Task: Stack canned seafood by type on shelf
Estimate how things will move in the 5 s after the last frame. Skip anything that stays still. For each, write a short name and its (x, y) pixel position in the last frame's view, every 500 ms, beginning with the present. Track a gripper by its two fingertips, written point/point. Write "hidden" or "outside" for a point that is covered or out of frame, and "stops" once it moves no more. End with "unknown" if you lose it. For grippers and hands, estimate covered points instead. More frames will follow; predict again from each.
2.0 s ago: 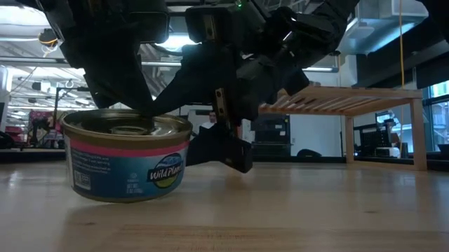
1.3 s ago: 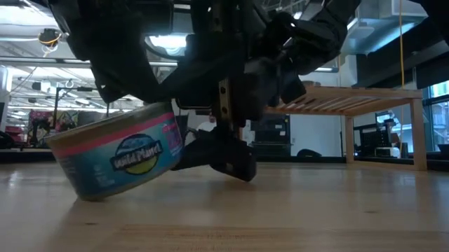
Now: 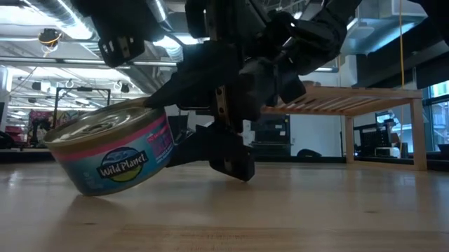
blue and pink Wild Planet can: (110, 146) (130, 91) (177, 64) (212, 46) (211, 60) (203, 56) (191, 55) (205, 45) (262, 33) (285, 50) (305, 65)
robot's left gripper: (158, 35)/(158, 35) (166, 13)/(166, 13) outside outside (241, 3)/(241, 3) outside outside outside outside outside outside
robot's right gripper: (157, 113)/(170, 159) (166, 56)/(175, 101) (206, 27)/(212, 62) (234, 25)/(240, 52) (226, 45)/(233, 66) (214, 45)/(222, 63) (196, 45)/(203, 64) (213, 37)/(218, 55) (281, 14)/(285, 32) (307, 32)/(314, 46) (309, 49)/(316, 63)

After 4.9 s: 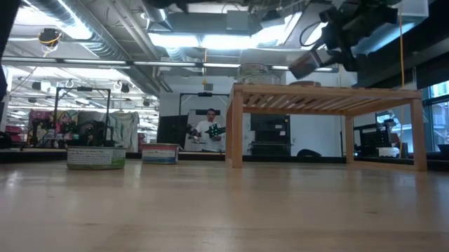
blue and pink Wild Planet can: (305, 64) (301, 72) (302, 71) (303, 71) (304, 72) (304, 72) (304, 71) (305, 70) (305, 72) (305, 74) (303, 75)
robot's left gripper: outside (302, 29)/(302, 29) (301, 51)/(301, 51) (300, 54)/(300, 54) (300, 59)/(300, 59) (302, 58)/(302, 58) (304, 56)/(304, 56) stops
robot's right gripper: (310, 50)/(317, 64) (306, 57)/(313, 71) (308, 58)/(315, 72) (308, 57)/(316, 71) (308, 62)/(319, 78) (310, 58)/(321, 75) (308, 58)/(318, 75) (308, 55)/(320, 71) (307, 60)/(320, 75) stops

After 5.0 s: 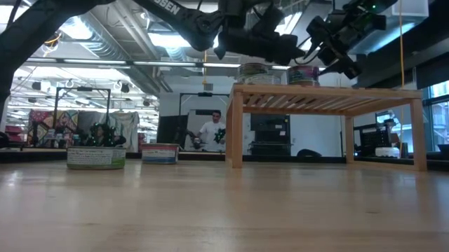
robot's left gripper: (304, 53)/(304, 53) (309, 32)/(309, 32) (269, 15)/(269, 15) (190, 39)/(190, 39) (179, 59)/(179, 59) (255, 3)/(255, 3) outside outside (441, 96)/outside (435, 109)/outside (435, 109)/outside
robot's right gripper: (304, 57)/(318, 73) (328, 40)/(340, 58) (350, 12)/(357, 34) (339, 12)/(343, 35) (340, 2)/(337, 31) outside/(380, 31) outside outside outside outside outside

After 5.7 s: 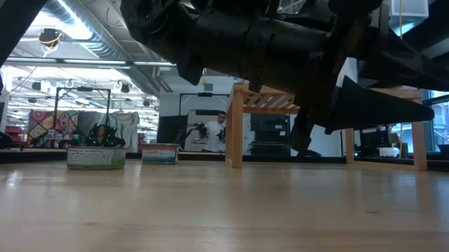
robot's left gripper: (435, 109)/outside (434, 109)/outside outside outside outside (447, 71)/outside outside outside (448, 94)/outside (437, 116)/outside (437, 116)/outside

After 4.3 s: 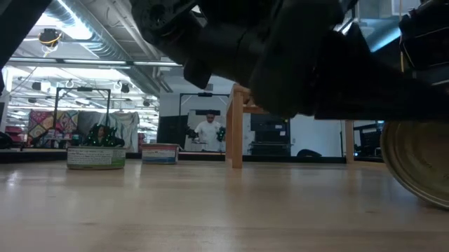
pink-striped can with gold base: (444, 146) (446, 143) (417, 109) (352, 38) (298, 3) (290, 9) (297, 30) (303, 49) stops
robot's left gripper: (442, 106)/outside (437, 118)/outside (407, 99)/(412, 95) (335, 21)/(328, 8) outside outside (296, 19)/(300, 33) (299, 40)/(302, 53) (301, 42)/(304, 55) (302, 45)/(305, 59) (302, 46)/(305, 60)
robot's right gripper: outside outside outside outside (395, 25)/(395, 26) outside (338, 15)/(339, 15) (320, 18)/(320, 18) (300, 36)/(300, 37) (298, 46)/(298, 46) (298, 46)/(298, 46)

